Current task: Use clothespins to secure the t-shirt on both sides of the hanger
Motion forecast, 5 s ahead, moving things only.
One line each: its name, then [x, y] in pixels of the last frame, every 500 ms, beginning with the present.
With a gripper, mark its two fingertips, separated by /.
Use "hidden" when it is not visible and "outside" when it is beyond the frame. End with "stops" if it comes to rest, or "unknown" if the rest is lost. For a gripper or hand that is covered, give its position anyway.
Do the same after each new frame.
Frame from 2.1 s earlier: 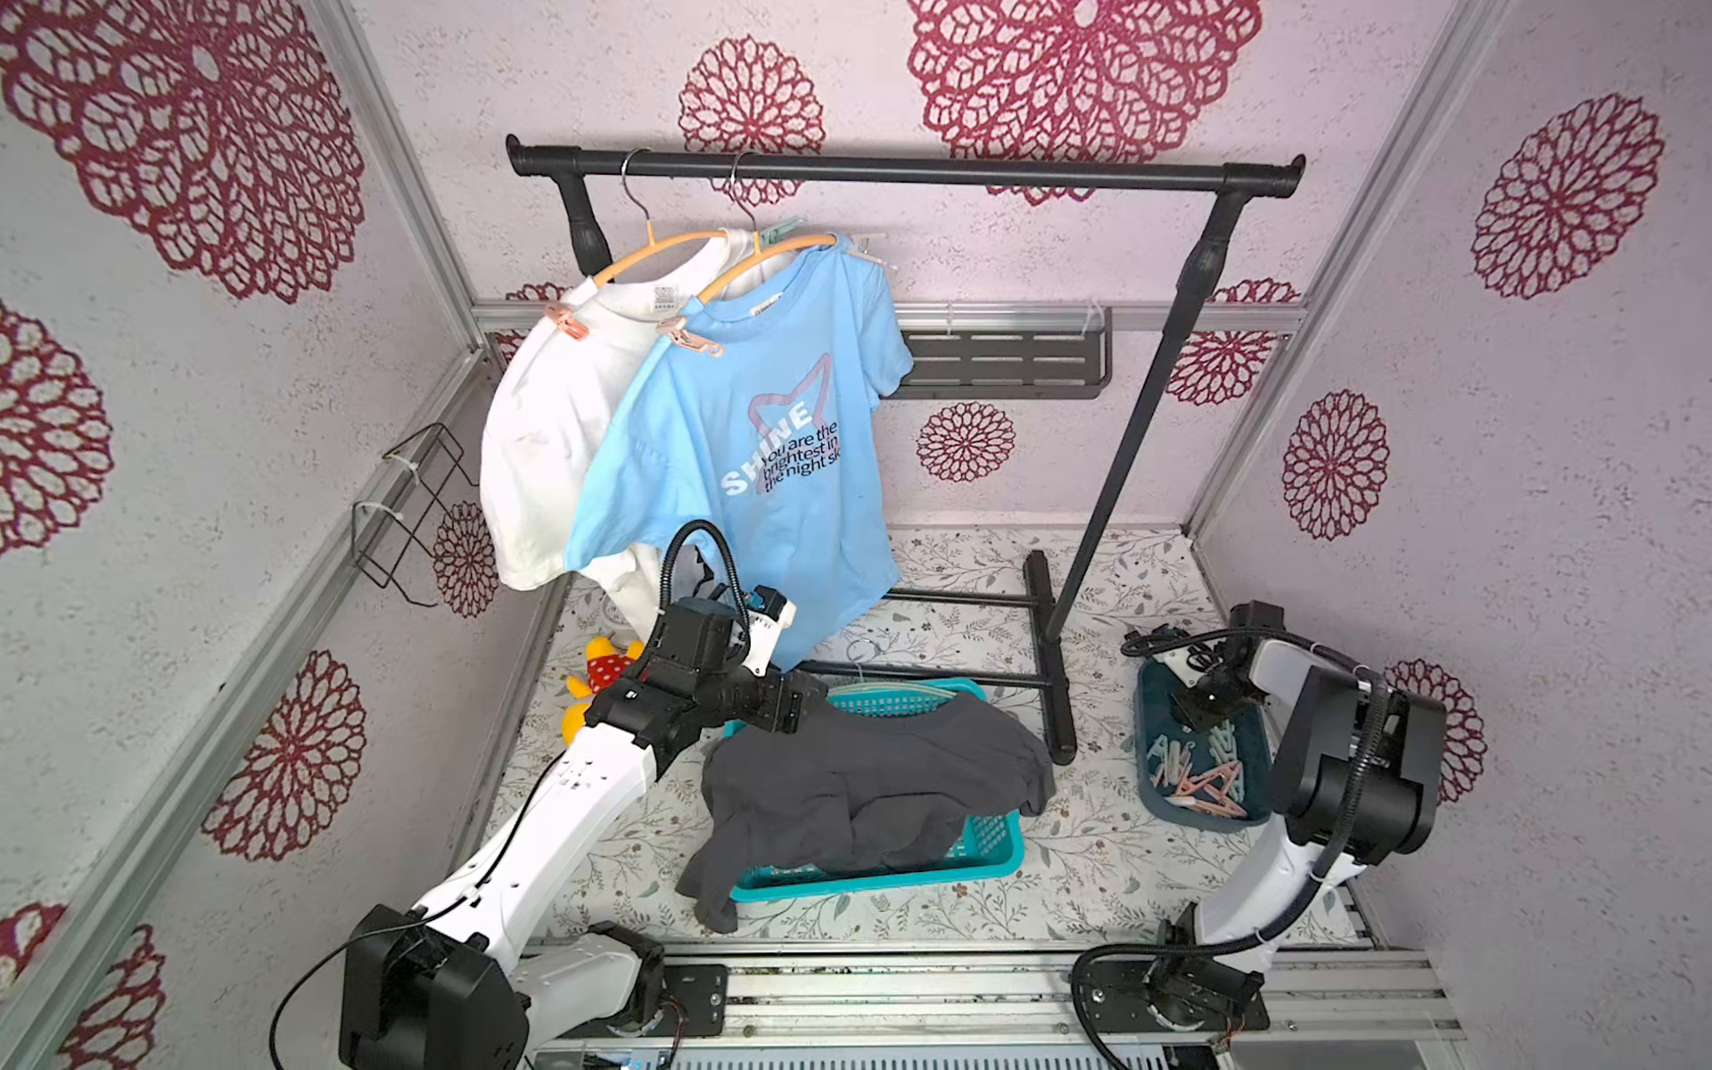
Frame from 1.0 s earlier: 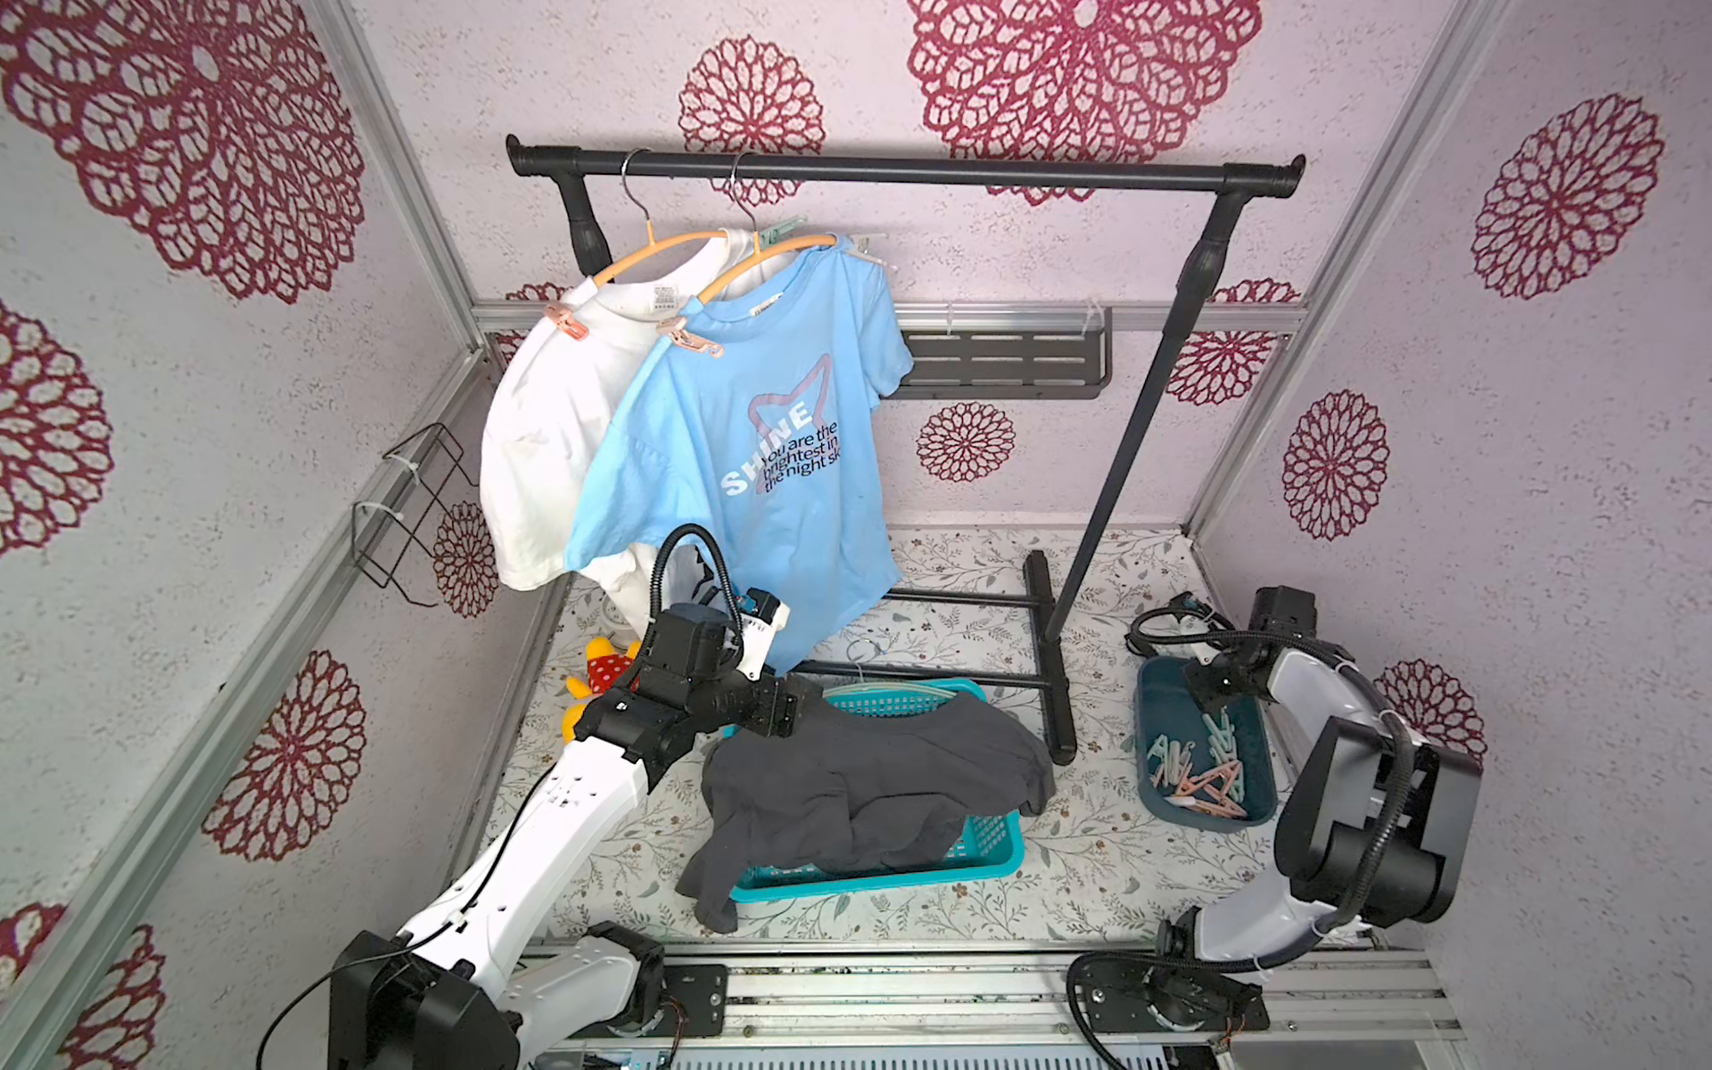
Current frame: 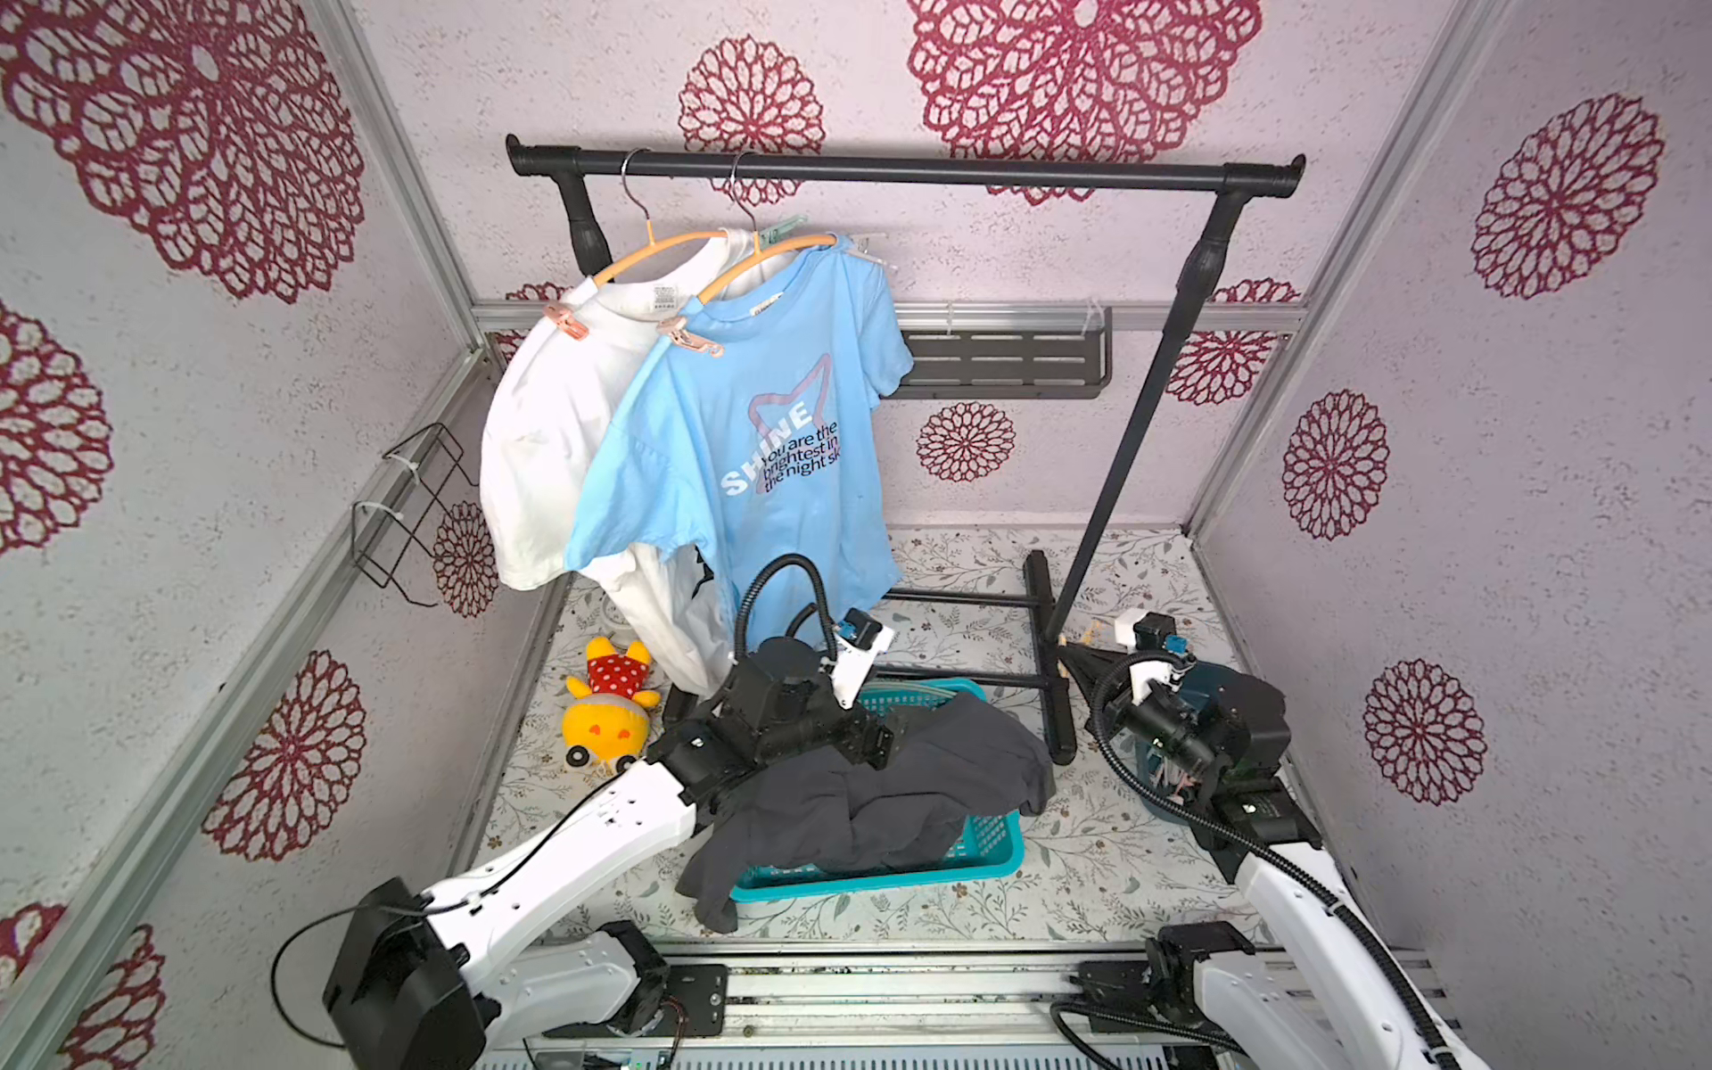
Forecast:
orange clothespin: [1091, 634] [1014, 650] [1003, 645] [995, 643] [987, 646] [983, 650] [959, 656] [949, 661] stops
robot's left gripper: [873, 671]/[923, 709] [941, 653]/[985, 691] [950, 649]/[985, 685] [947, 659]/[983, 703] [957, 656]/[984, 687] [971, 668]/[980, 678] [938, 671]/[946, 681] stops
robot's right gripper: [1061, 649]/[1062, 648] [995, 660]/[997, 658] [981, 655]/[982, 653] [970, 654]/[971, 652] [967, 660]/[969, 658] [960, 668]/[961, 666] [989, 685]/[1036, 645] [997, 685]/[1044, 673] [949, 688]/[985, 676] [945, 673]/[975, 667] [938, 664]/[958, 664]

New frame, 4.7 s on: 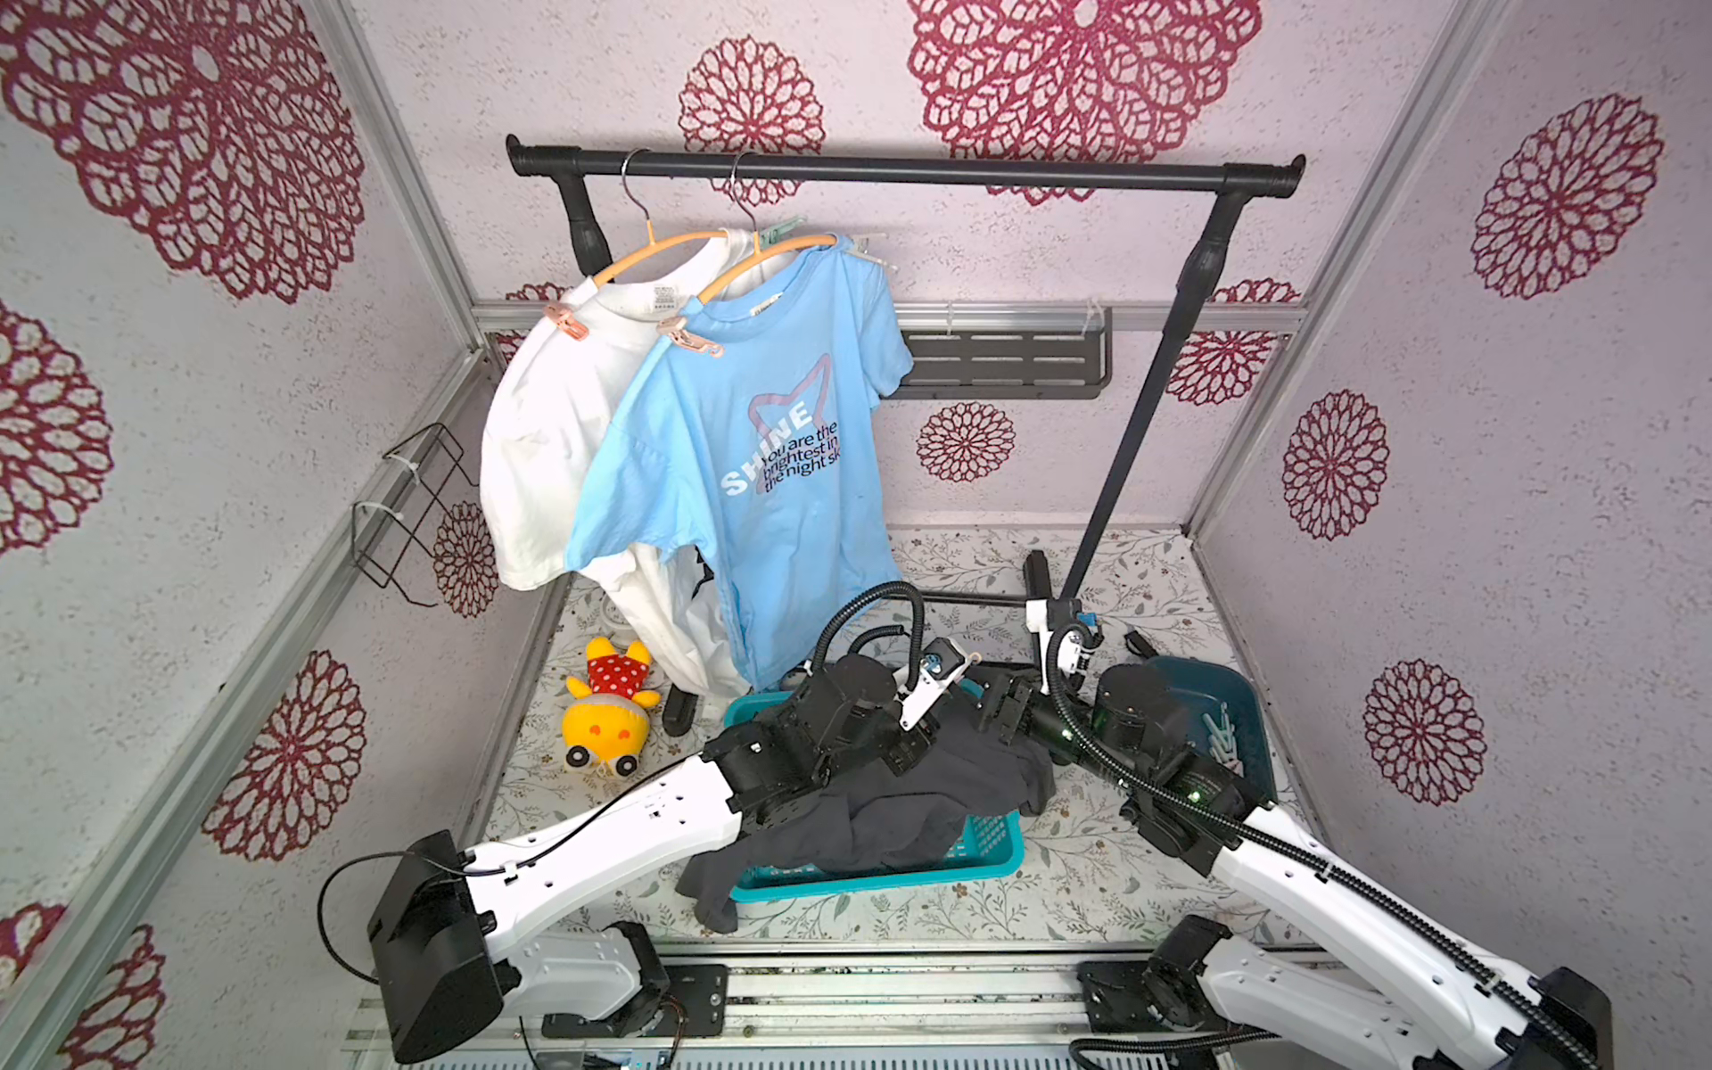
orange clothespin: [955, 671] [955, 671] [954, 672] [945, 679] [966, 681] [999, 684] [1016, 691] stops
robot's left gripper: [935, 688]/[943, 697] [935, 679]/[943, 688] [934, 680]/[942, 689] [912, 686]/[937, 716] [843, 690]/[886, 740] [824, 687]/[854, 727] [821, 673]/[842, 702] [835, 680]/[848, 700] [839, 685]/[849, 702] [840, 685]/[845, 694] [838, 686]/[840, 690]
robot's right gripper: [940, 671]/[969, 667] [937, 660]/[954, 660] [942, 656]/[954, 656] [954, 654]/[962, 656] [970, 656]/[978, 658] [1013, 656]/[1023, 656] [1025, 669]/[1034, 669] stops

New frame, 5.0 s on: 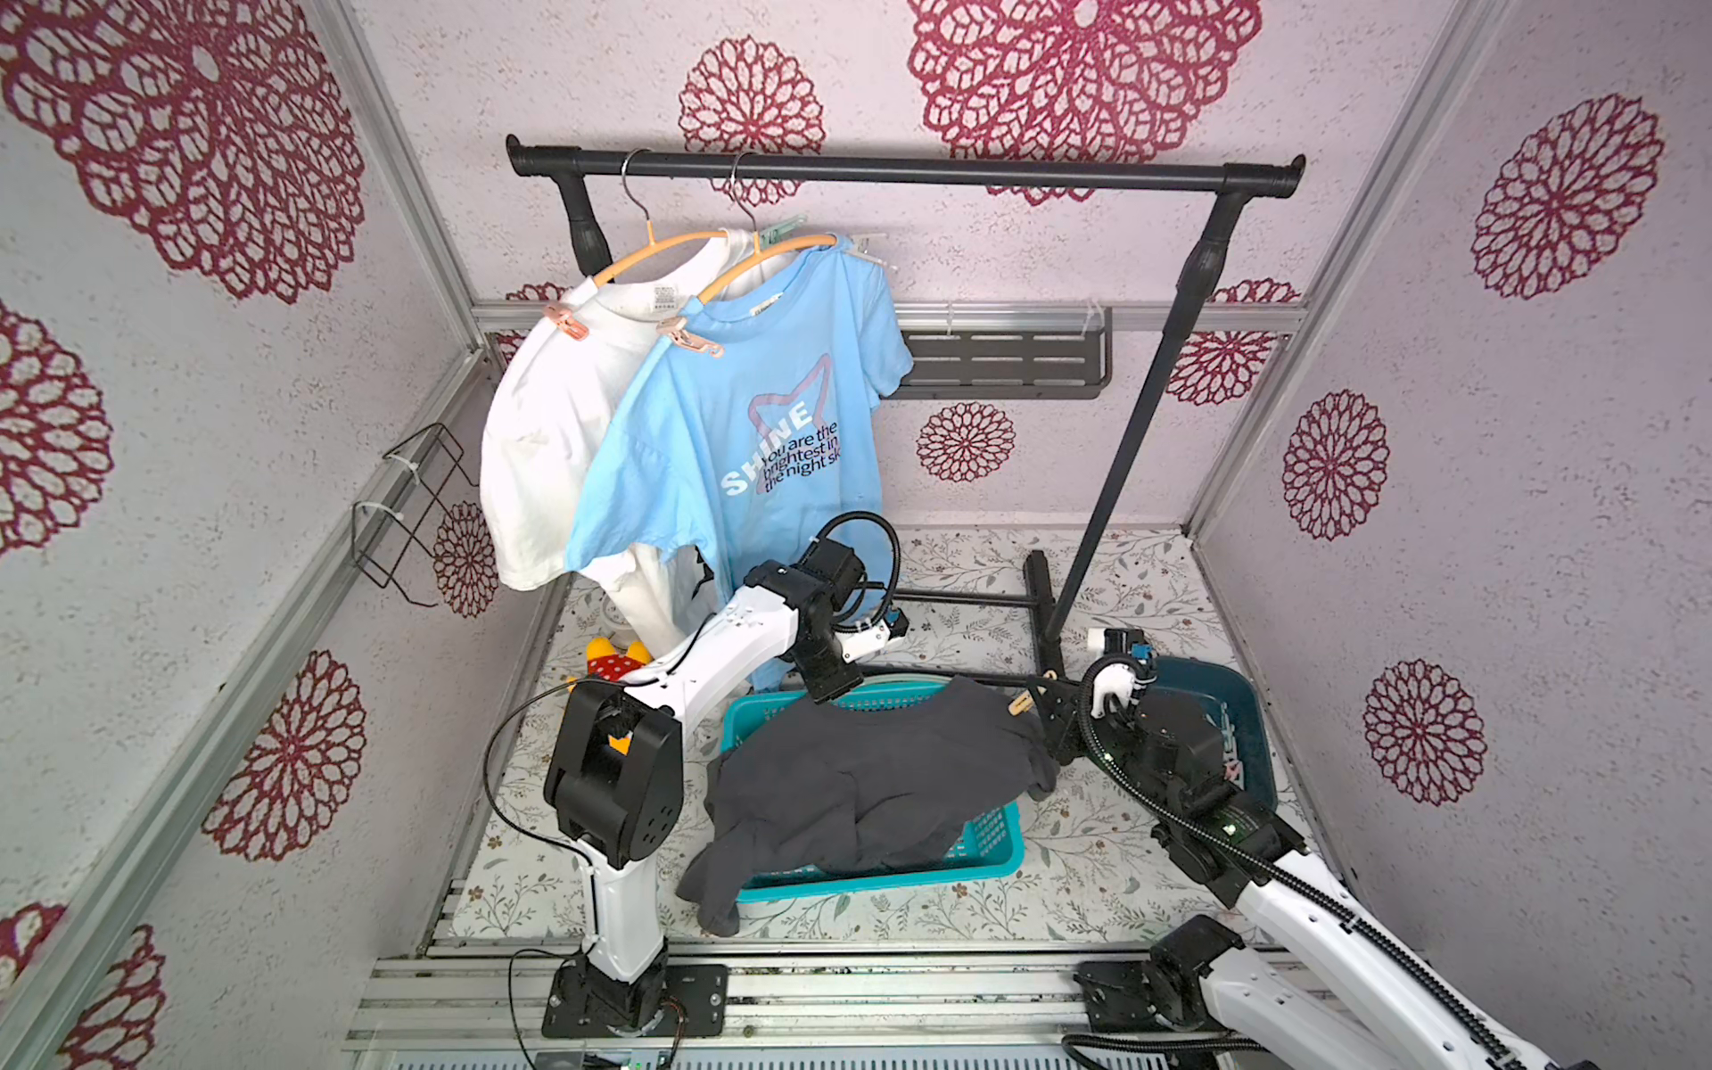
orange clothespin: [1024, 701] [1037, 688] [1035, 635] [1015, 649] [1009, 650] [1001, 655] [998, 665] [993, 681] [990, 684] [991, 685] [994, 720]
pale green hanger: [877, 690] [877, 678] [872, 639] [862, 629] [859, 629] [861, 636] [861, 644] [864, 657] [864, 662] [865, 664] [869, 695]
robot's left gripper: [838, 686]/[840, 690] [840, 663]/[842, 667] [812, 633]/[814, 638] [803, 626]/[805, 631] [805, 627]/[807, 632] [810, 631]/[812, 637] [810, 639]/[811, 644] [813, 648]/[814, 653] [813, 652]/[815, 657] [819, 654]/[820, 659] [833, 683]/[834, 687]
robot's right gripper: [1030, 681]/[1039, 680] [1042, 672]/[1051, 669] [1043, 616]/[1051, 611] [1016, 634]/[1022, 627] [1008, 637]/[1014, 629] [1001, 640]/[1007, 633] [998, 652]/[1003, 646] [991, 670]/[996, 663] [985, 675]/[989, 668] [980, 675]/[1009, 645] [1045, 647]/[1103, 637]

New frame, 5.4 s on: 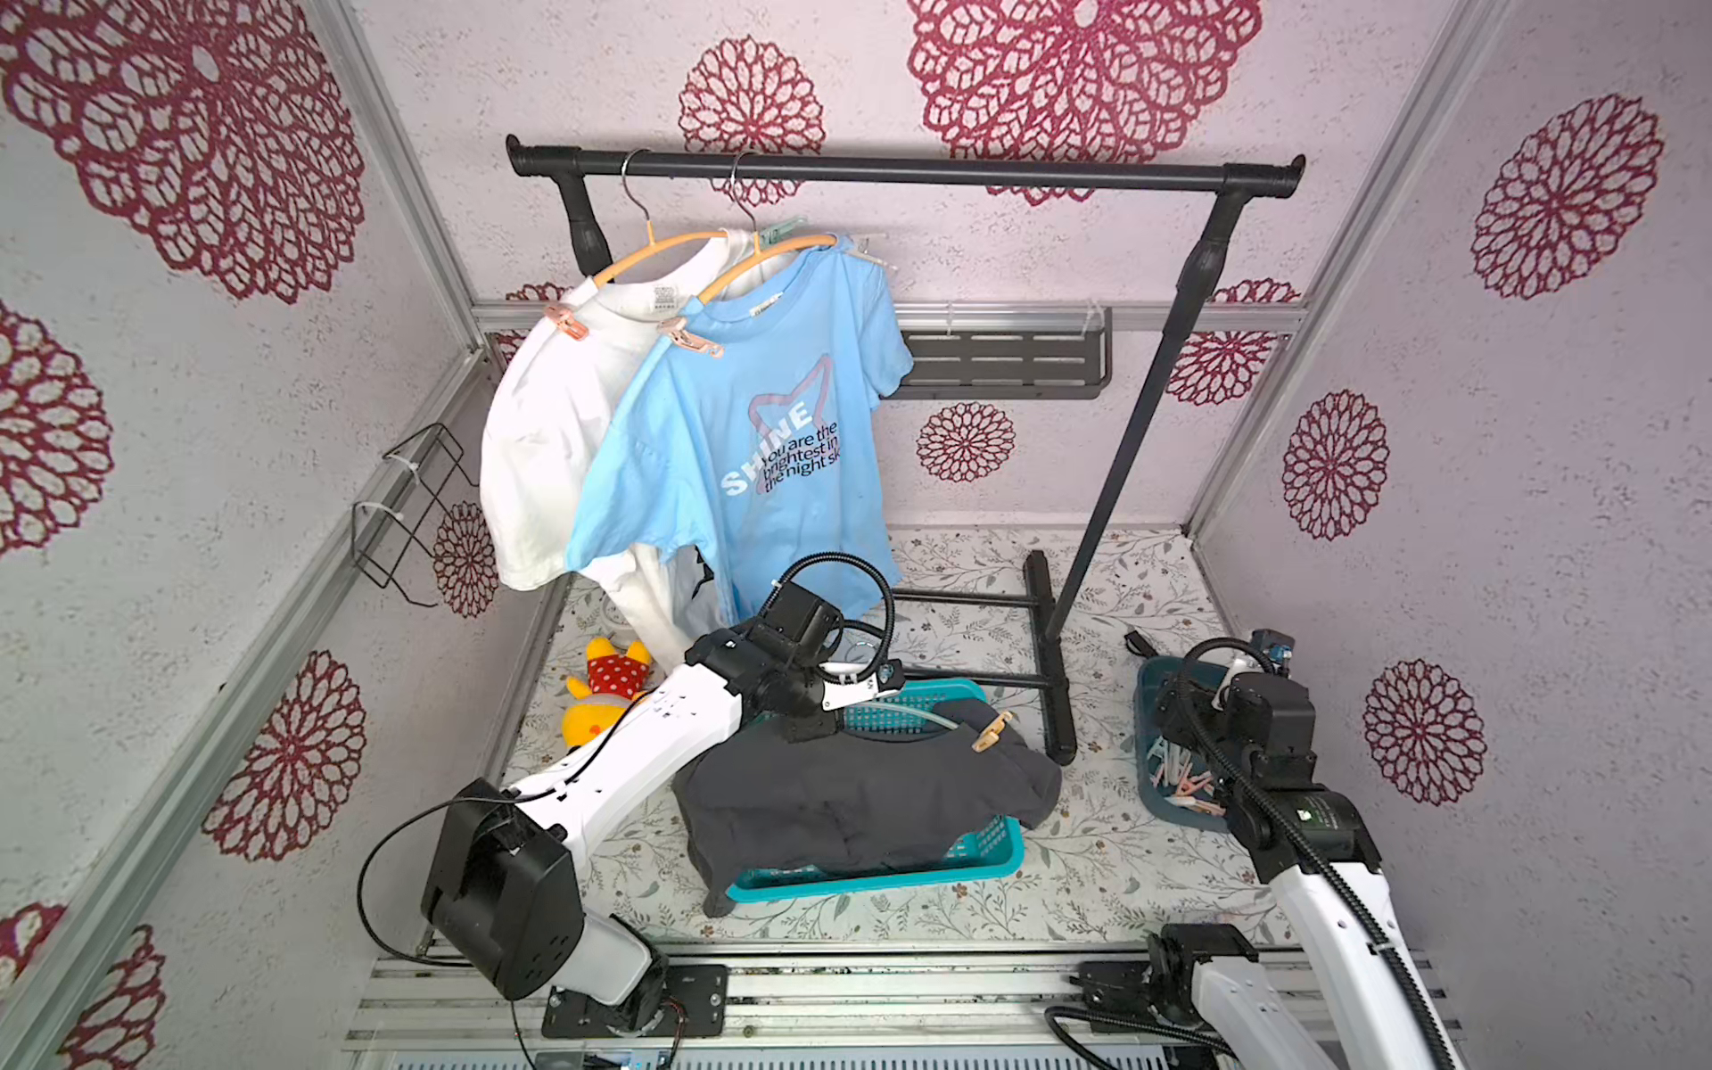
robot's left gripper: [838, 704]/[839, 709] [836, 688]/[842, 715] [831, 619]/[857, 673] [826, 640]/[859, 684] [823, 632]/[858, 673] [817, 631]/[853, 672] stops
robot's right gripper: [1163, 679]/[1224, 703] [1194, 684]/[1239, 723] [1201, 707]/[1240, 748] [1211, 726]/[1244, 766] [1194, 732]/[1223, 769] [1188, 733]/[1216, 768] [1192, 740]/[1218, 773] stops

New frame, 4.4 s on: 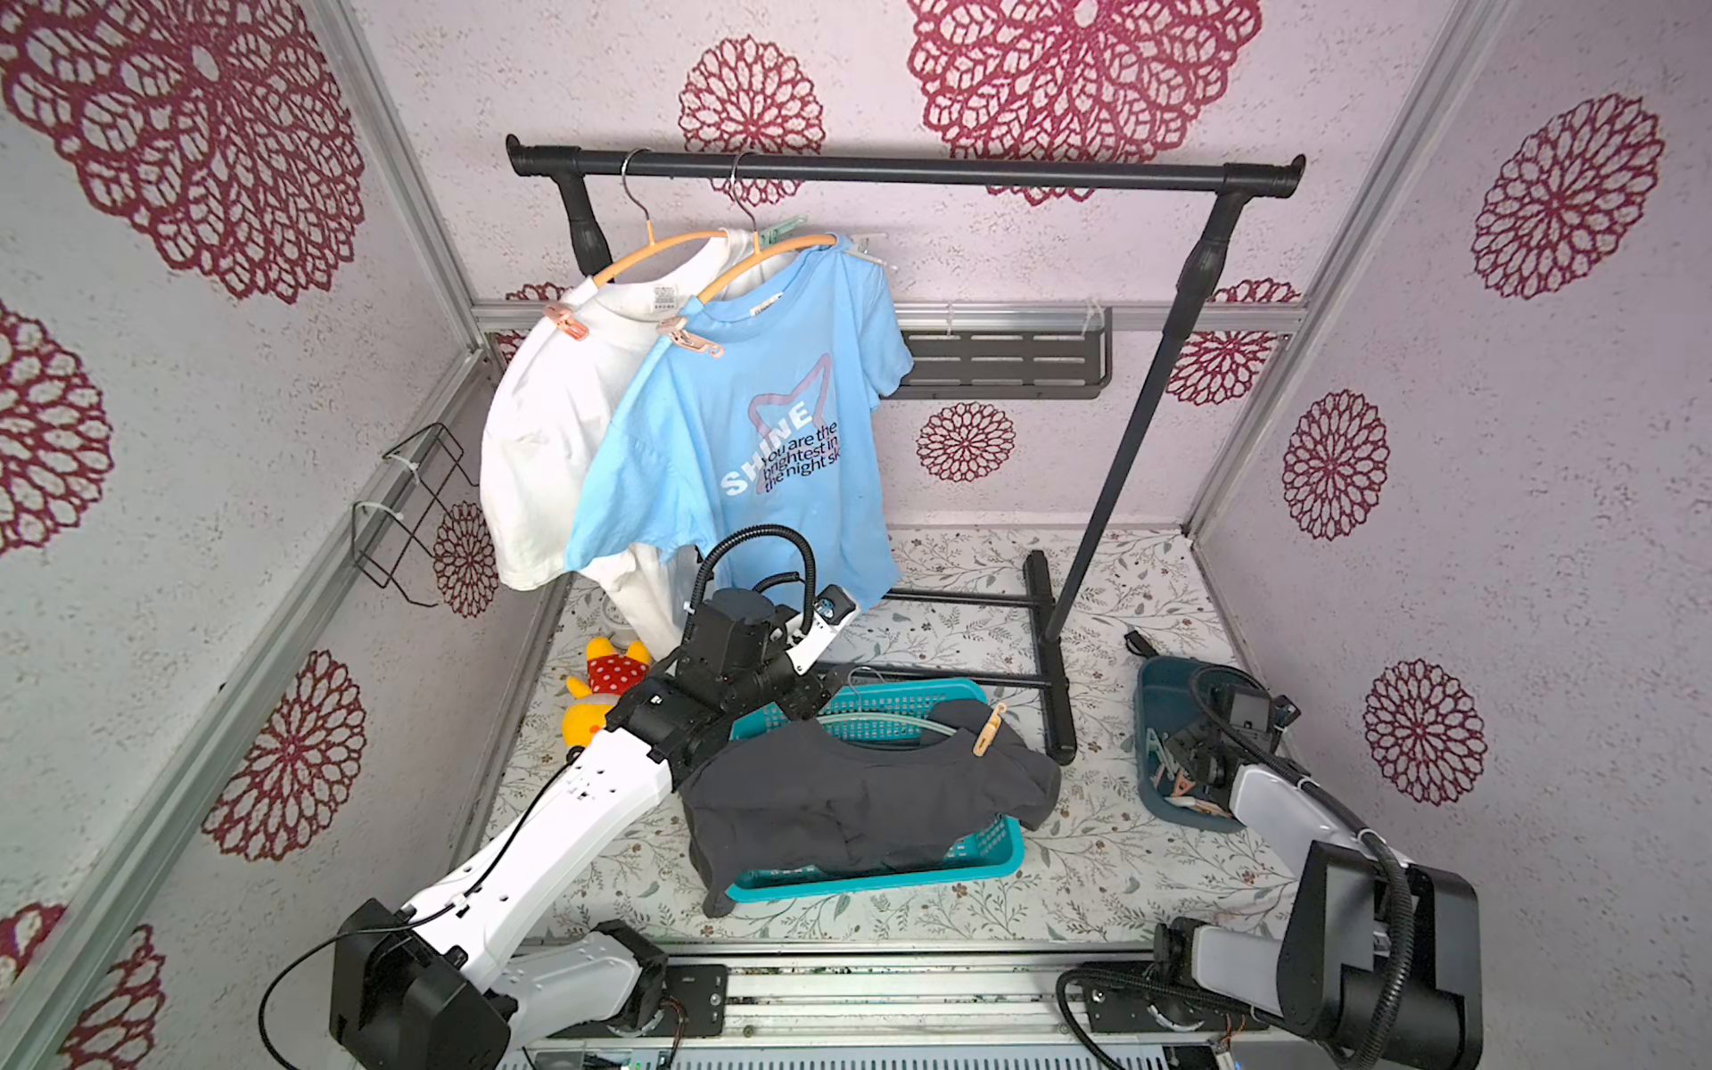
pink clothespin: [1177, 768] [1177, 768] [1177, 768] [1173, 755] [1149, 692] [1077, 655] [997, 679] [966, 695] [946, 707] stops
robot's left gripper: [814, 625]/[850, 666] [812, 622]/[849, 664] [813, 624]/[849, 666] [812, 623]/[848, 665] [818, 624]/[853, 669] [845, 636]/[875, 683] [897, 648]/[918, 708] [919, 672]/[933, 728] [931, 693]/[938, 721] stops
robot's right gripper: [1198, 749]/[1208, 760] [1197, 746]/[1216, 767] [1199, 757]/[1205, 764] [1204, 736]/[1205, 737] [1166, 671]/[1167, 671] [1050, 659]/[1051, 658] [985, 696]/[986, 695] [957, 717]/[957, 715] [943, 722]/[944, 720] [940, 724]/[941, 721] [938, 741]/[945, 707]

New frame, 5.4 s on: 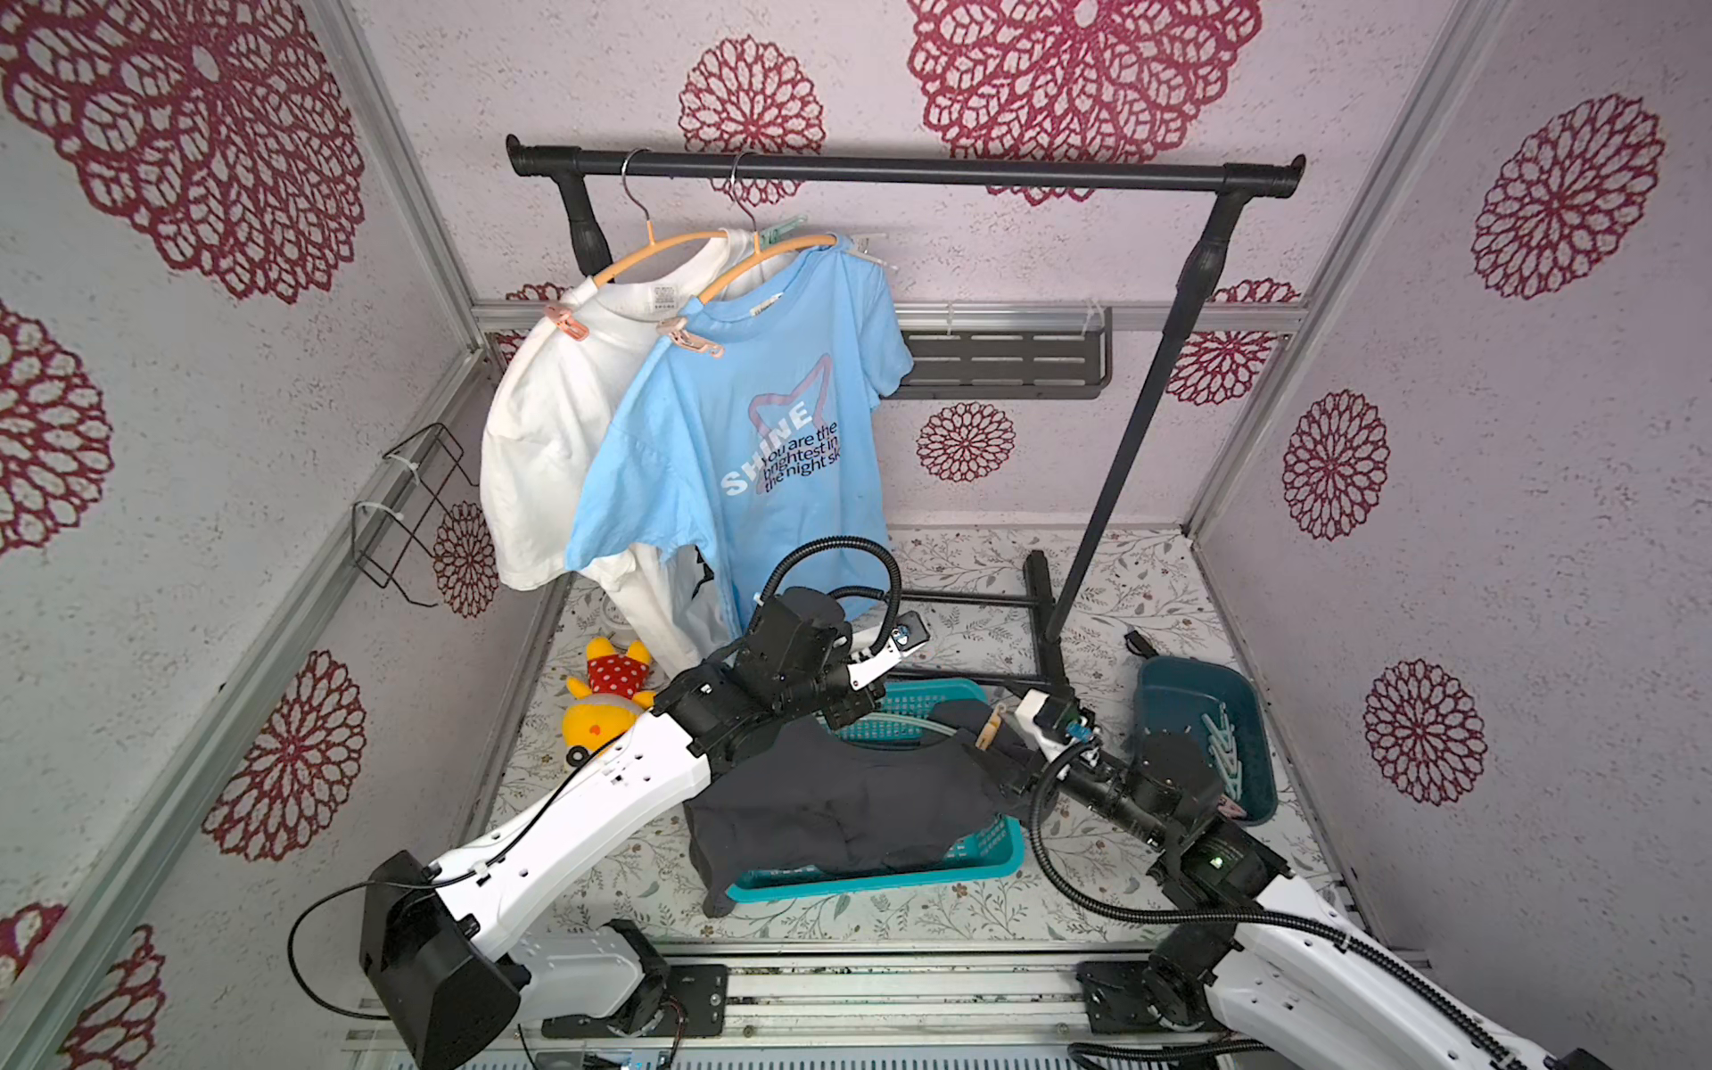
pink clothespin: hidden [912, 599] [942, 599] [950, 599] [960, 603] [965, 608] [962, 612] [960, 616] [961, 619] [963, 621] [971, 634]
robot's left gripper: [884, 654]/[890, 665] [890, 606]/[897, 618] [921, 598]/[928, 610] [948, 592]/[956, 604] [957, 590]/[965, 603] [959, 603]/[967, 615] [957, 605]/[965, 617] [957, 609]/[965, 621] [955, 618]/[963, 629] [930, 628]/[961, 678] [836, 664]/[865, 707]
robot's right gripper: [963, 744]/[1001, 686] [995, 634]/[1015, 636] [976, 587]/[969, 600] [974, 571]/[968, 580] [981, 562]/[976, 569] [984, 561]/[977, 565] [982, 563]/[976, 567] [978, 565]/[977, 568] [976, 567]/[977, 570] [979, 571]/[983, 573] [984, 585]/[991, 586]

